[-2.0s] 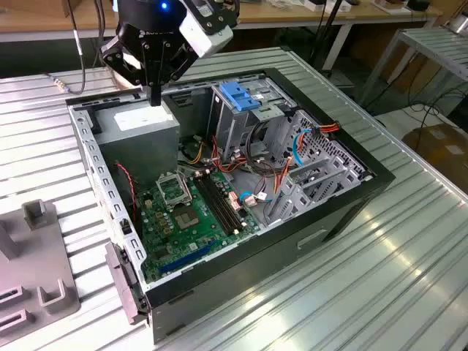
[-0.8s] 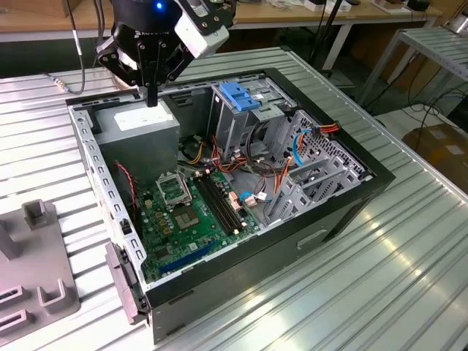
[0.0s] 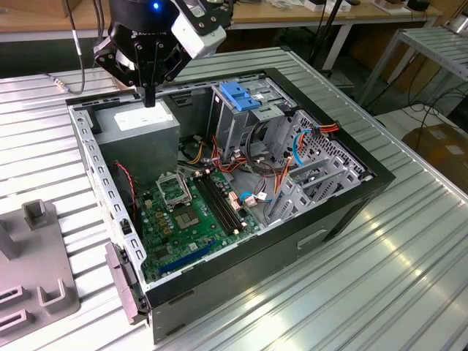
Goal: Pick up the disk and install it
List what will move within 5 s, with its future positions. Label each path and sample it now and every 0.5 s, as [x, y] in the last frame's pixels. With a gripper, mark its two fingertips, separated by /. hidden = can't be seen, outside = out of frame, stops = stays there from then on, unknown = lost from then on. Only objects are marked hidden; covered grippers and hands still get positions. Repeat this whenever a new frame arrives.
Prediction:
gripper: [152, 106]/[152, 106] [150, 107]/[150, 107] [149, 107]/[149, 107] [148, 107]/[148, 107] [146, 108]/[146, 108] [144, 108]/[144, 108] [143, 108]/[143, 108] [142, 108]/[141, 109] [140, 109]/[140, 109] [138, 109]/[138, 109] [135, 110]/[135, 110]

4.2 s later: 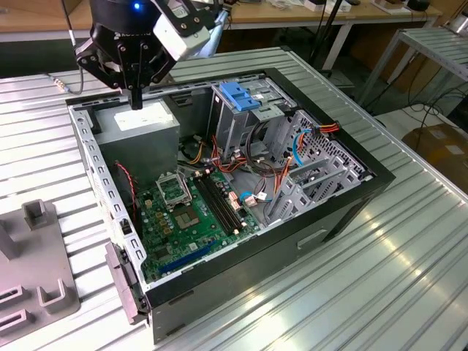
gripper: [139, 109]/[139, 109] [137, 109]/[137, 109] [134, 110]/[134, 110] [132, 111]/[132, 111] [130, 111]/[130, 111] [128, 111]/[128, 111] [126, 112]/[126, 112] [124, 112]/[124, 112] [122, 113]/[122, 113] [119, 113]/[119, 113] [116, 114]/[116, 114]

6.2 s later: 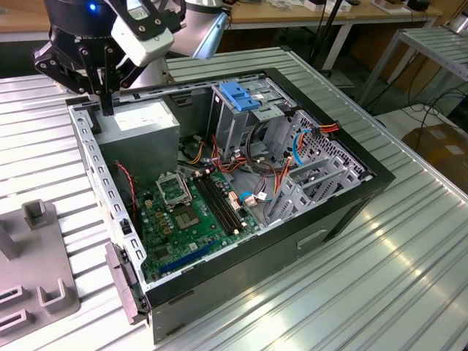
gripper: [111, 115]/[111, 115] [108, 116]/[108, 116] [105, 116]/[105, 116] [102, 117]/[102, 117] [100, 117]/[100, 117] [97, 118]/[97, 118] [95, 118]/[95, 118] [92, 119]/[92, 119] [88, 120]/[88, 120] [84, 121]/[84, 121] [81, 121]/[81, 121]

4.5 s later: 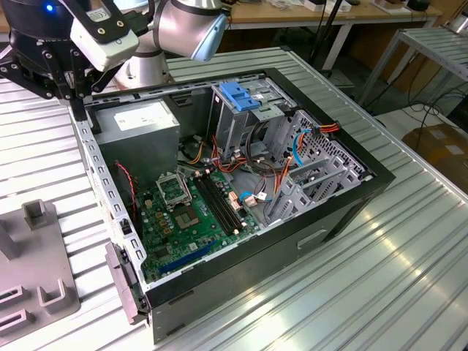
gripper: [84, 121]/[84, 121] [81, 121]/[81, 121] [77, 122]/[77, 122] [70, 124]/[69, 124] [63, 125]/[63, 125] [56, 127]/[56, 127] [48, 128]/[48, 128] [38, 130]/[38, 130] [28, 133]/[28, 133] [19, 135]/[18, 135] [9, 137]/[9, 137]

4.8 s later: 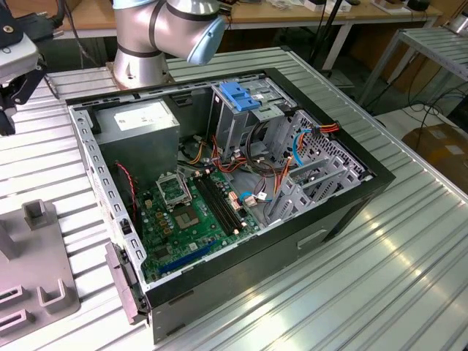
gripper: [13, 136]/[13, 136] [2, 138]/[2, 138] outside outside outside outside outside outside outside outside outside

